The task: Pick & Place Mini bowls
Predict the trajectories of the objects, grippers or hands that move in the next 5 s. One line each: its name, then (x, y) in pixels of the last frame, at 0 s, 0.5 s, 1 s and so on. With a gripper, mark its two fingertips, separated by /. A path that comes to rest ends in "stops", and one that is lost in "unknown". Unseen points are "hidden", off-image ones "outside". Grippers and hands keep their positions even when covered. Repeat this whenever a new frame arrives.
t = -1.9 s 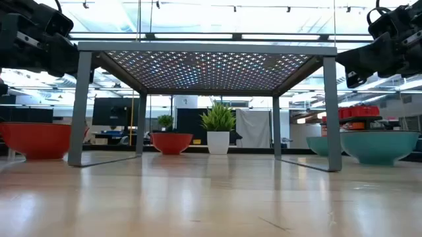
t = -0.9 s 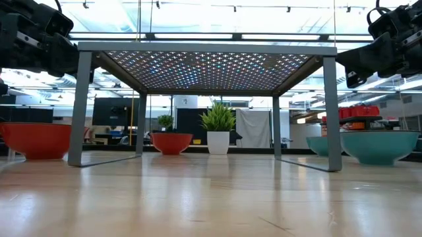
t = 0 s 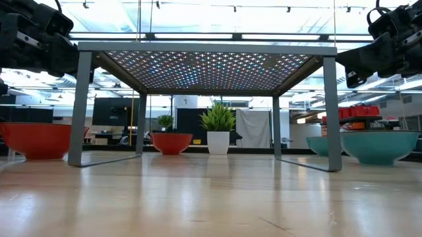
robot's right gripper: (336, 57)/(335, 58) (336, 57)/(335, 58) (336, 57)/(335, 58) (336, 57)/(335, 58) (336, 57)/(335, 58) (336, 57)/(335, 58) (335, 45)/(334, 45) outside outside outside outside

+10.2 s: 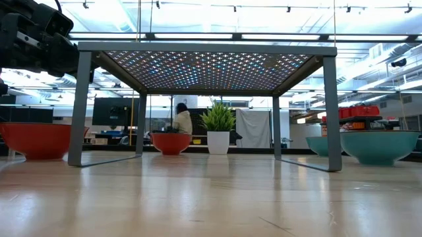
robot's right gripper: outside outside (284, 25)/(285, 25) (294, 35)/(294, 35) (307, 50)/(307, 50) (315, 72)/(315, 72) (319, 92)/(319, 92) (335, 115)/(334, 115) (339, 126)/(336, 124) (335, 135)/(331, 132) (332, 140)/(329, 137)

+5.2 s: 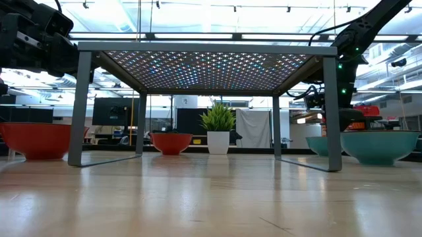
teal mini bowl: (328, 146) (327, 146) (326, 146) (326, 138) (319, 115) (305, 89) (289, 65) (278, 43) (263, 32) (260, 42) (262, 46)
robot's right gripper: (332, 140)/(329, 137) (331, 139)/(330, 138) (331, 138)/(331, 138) (329, 130)/(329, 130) (322, 105)/(322, 105) (309, 76)/(309, 76) (303, 54)/(303, 54) (306, 36)/(306, 36) (292, 27)/(292, 27) (292, 44)/(292, 44) (294, 43)/(294, 43)

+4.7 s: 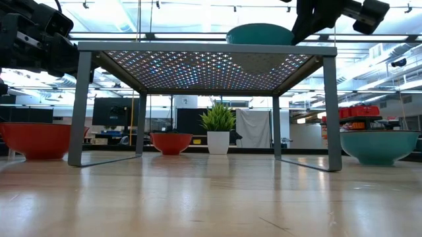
robot's right gripper: (292, 44)/(292, 44) (295, 42)/(295, 42) (293, 40)/(288, 38) (291, 36)/(280, 32) (299, 23)/(285, 18) (344, 35)/(329, 35) (396, 64)/(375, 66) (413, 101)/(389, 102) (403, 102)/(384, 104) (396, 113)/(385, 115) (402, 132)/(391, 132)

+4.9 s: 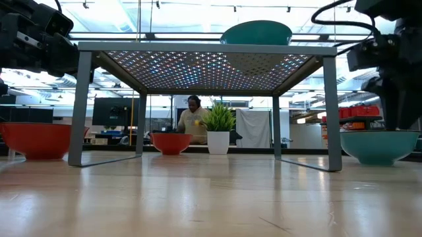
teal mini bowl: (378, 147) (376, 147) (374, 147) (374, 147) (374, 145) (372, 140) (368, 131) (361, 124) (357, 123) (355, 125) (353, 127)
robot's right gripper: (402, 129)/(390, 129) (394, 133)/(384, 132) (391, 133)/(389, 133) (391, 133)/(390, 133) (388, 124)/(388, 124) (379, 113)/(379, 113) (379, 106)/(379, 106) (369, 98)/(369, 98) (364, 92)/(364, 92) (361, 95)/(361, 95) (362, 102)/(362, 102)

